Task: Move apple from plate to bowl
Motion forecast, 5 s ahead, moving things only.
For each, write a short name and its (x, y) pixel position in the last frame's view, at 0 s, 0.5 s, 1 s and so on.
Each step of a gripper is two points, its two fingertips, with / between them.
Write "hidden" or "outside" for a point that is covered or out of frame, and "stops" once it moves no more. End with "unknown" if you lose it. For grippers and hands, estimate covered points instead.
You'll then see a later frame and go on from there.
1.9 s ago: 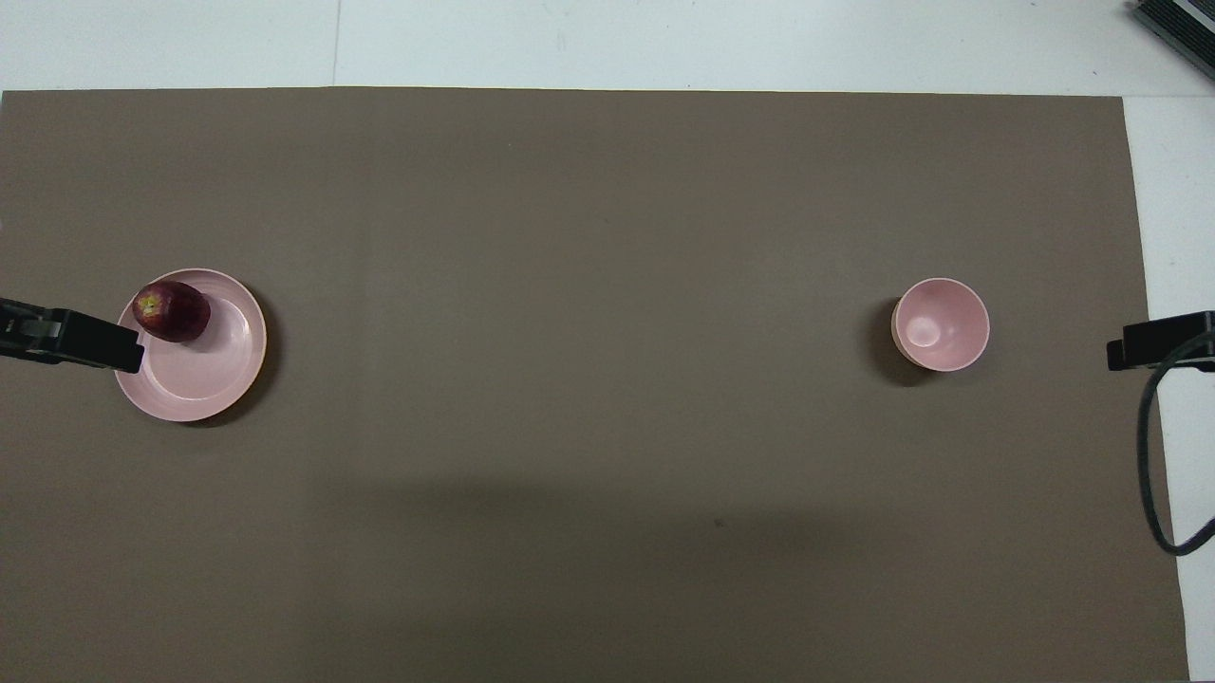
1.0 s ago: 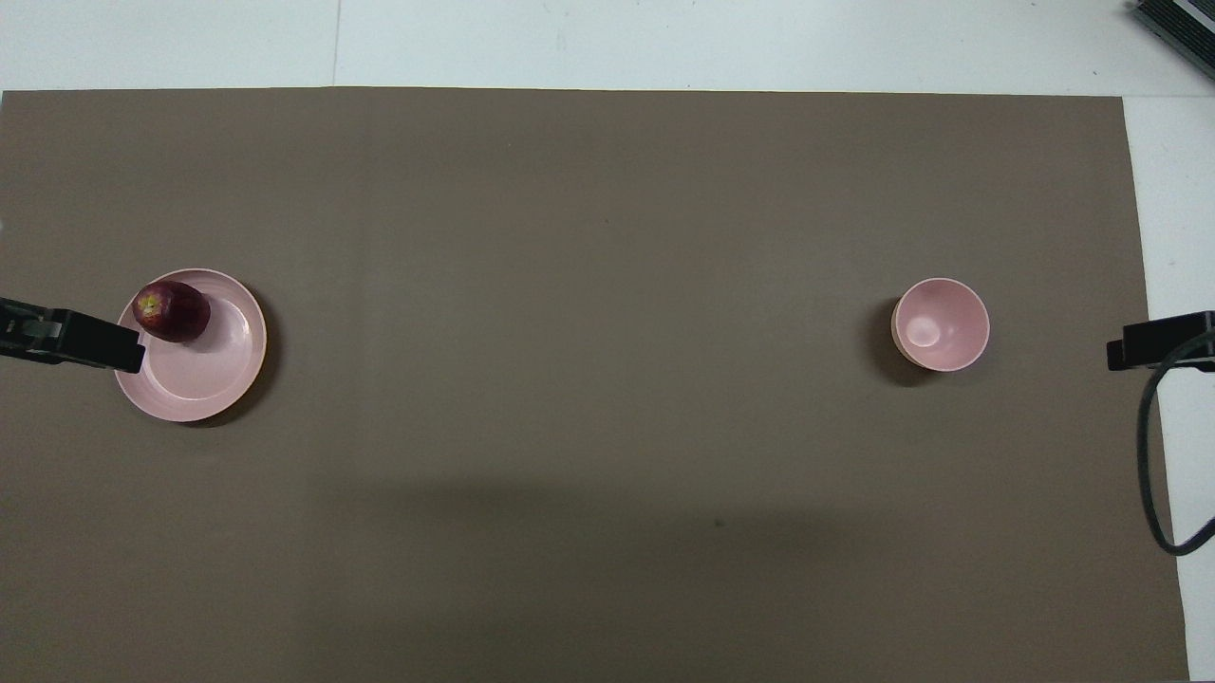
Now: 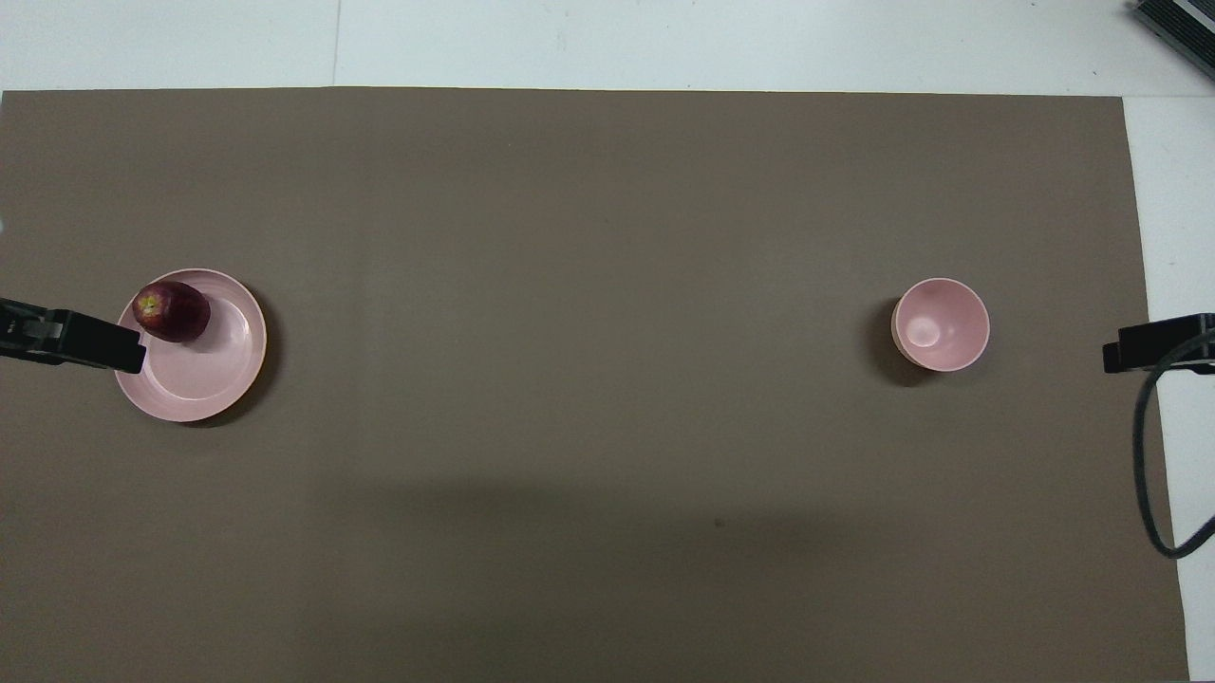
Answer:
robot's left gripper: (131, 357)/(15, 343) (127, 357)/(11, 344) (137, 347)/(30, 339) (148, 342)/(52, 341) (163, 339)/(78, 343) (187, 319)/(109, 324) (188, 301)/(113, 304) (190, 299)/(116, 299) (191, 301)/(118, 302) (194, 305)/(126, 306) (188, 304)/(137, 305)

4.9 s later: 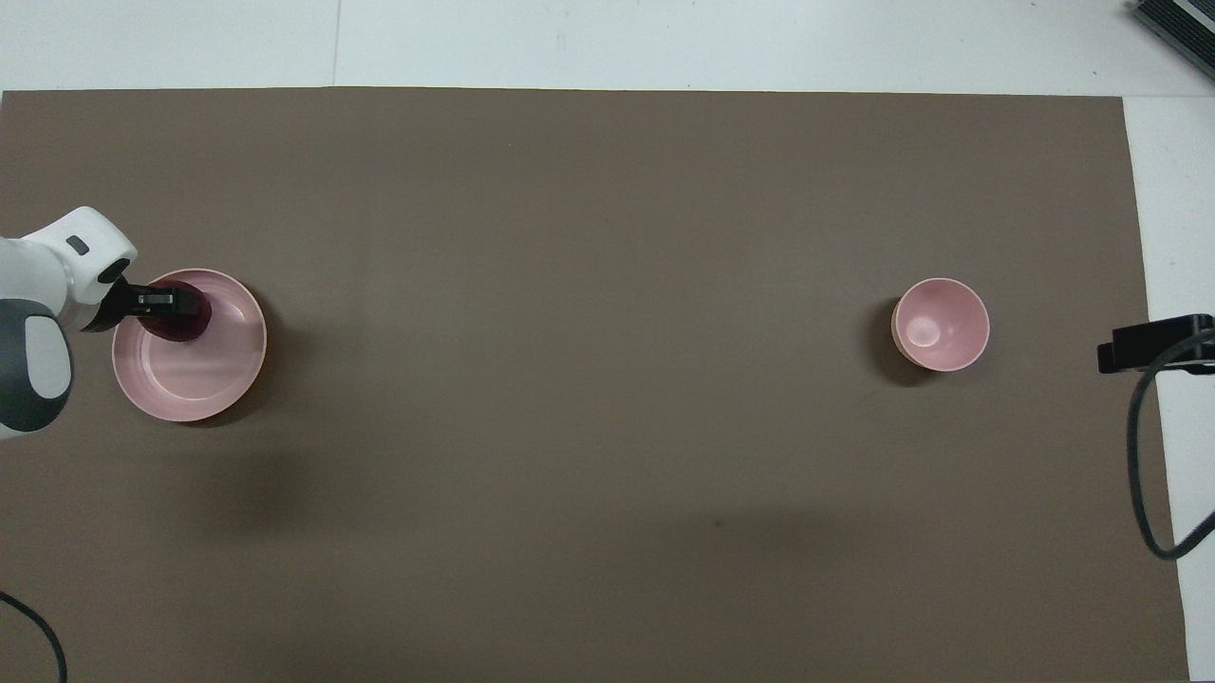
dark red apple: (173, 311) (172, 297) (228, 285) (362, 285) (474, 290) (545, 286) (593, 271) stops
robot's left gripper: (188, 304)/(137, 305) (177, 292)/(126, 291) (231, 274)/(182, 274) (369, 274)/(332, 279) (481, 278)/(450, 287) (547, 266)/(519, 285) (590, 249)/(562, 272) stops
robot's right gripper: outside/(1112, 356) outside/(1111, 356) (1195, 376)/(1083, 365) (1068, 401)/(975, 362) (968, 387)/(897, 324) (862, 352)/(821, 262) (778, 343)/(751, 243) (716, 321)/(697, 220) (665, 313)/(648, 212) (643, 313)/(625, 213) (631, 320)/(611, 220)

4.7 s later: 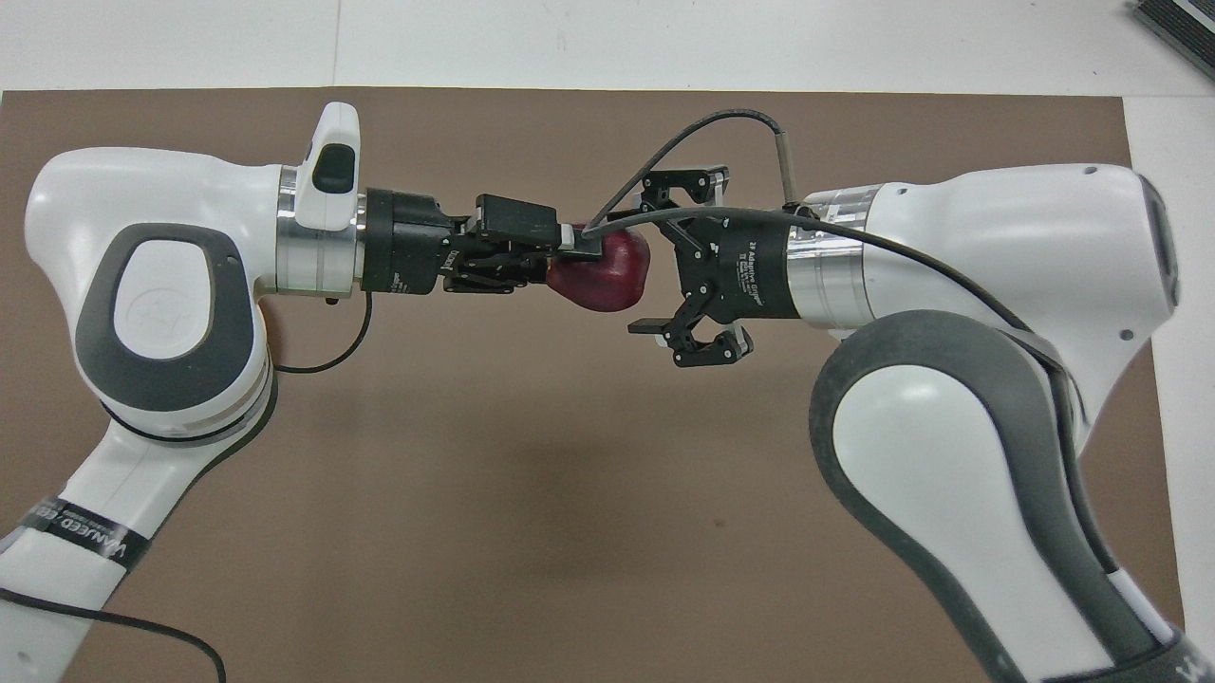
dark red apple: (598, 268) (598, 268) (596, 268) (596, 268) (599, 266) (627, 267) (714, 286) (822, 302) (919, 309) (952, 312) (948, 319)
robot's left gripper: (595, 242)/(569, 267) (595, 242)/(568, 267) (594, 244)/(567, 269) (593, 243)/(566, 268) (591, 234)/(557, 270) (589, 227)/(551, 273) (539, 267)/(484, 291) (422, 297)/(351, 298) (361, 306)/(281, 296) (337, 304)/(255, 293) (328, 304)/(245, 294)
robot's right gripper: (635, 317)/(616, 217) (631, 320)/(611, 220) (623, 305)/(608, 225) (621, 304)/(607, 225) (622, 304)/(607, 225) (651, 298)/(632, 223) (739, 302)/(699, 246) (850, 303)/(790, 285) (968, 288)/(906, 295) (1000, 291)/(943, 299) (992, 300)/(936, 307)

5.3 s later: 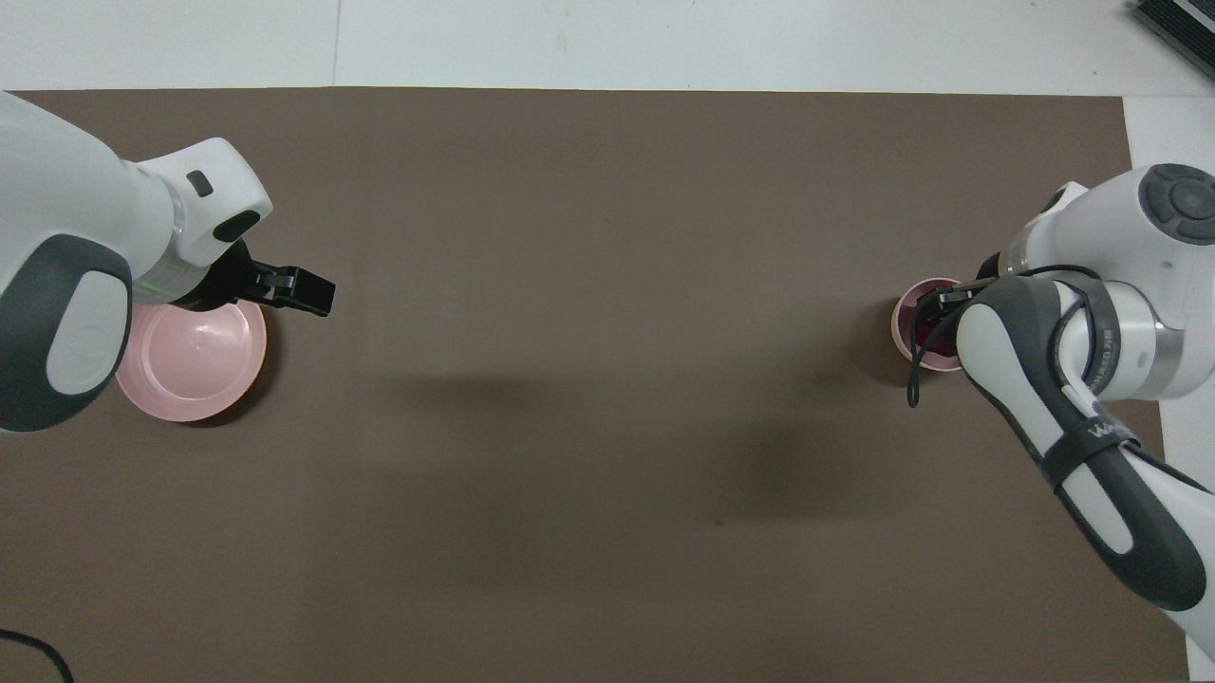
robot's left gripper: (321, 303)/(237, 292) (305, 301)/(218, 287) (257, 294)/(165, 282) (196, 284)/(93, 267) (168, 321)/(53, 300) (169, 327)/(57, 309) (180, 332)/(68, 312) (160, 339)/(50, 325) (144, 348)/(33, 336) (130, 355)/(16, 343) (128, 354)/(14, 343)
robot's right gripper: (986, 305)/(931, 312) (978, 310)/(925, 317) (985, 309)/(918, 318) (1008, 281)/(936, 291) (1068, 286)/(981, 289) (1161, 321)/(1055, 314) outside/(1146, 335) outside/(1120, 359) stops

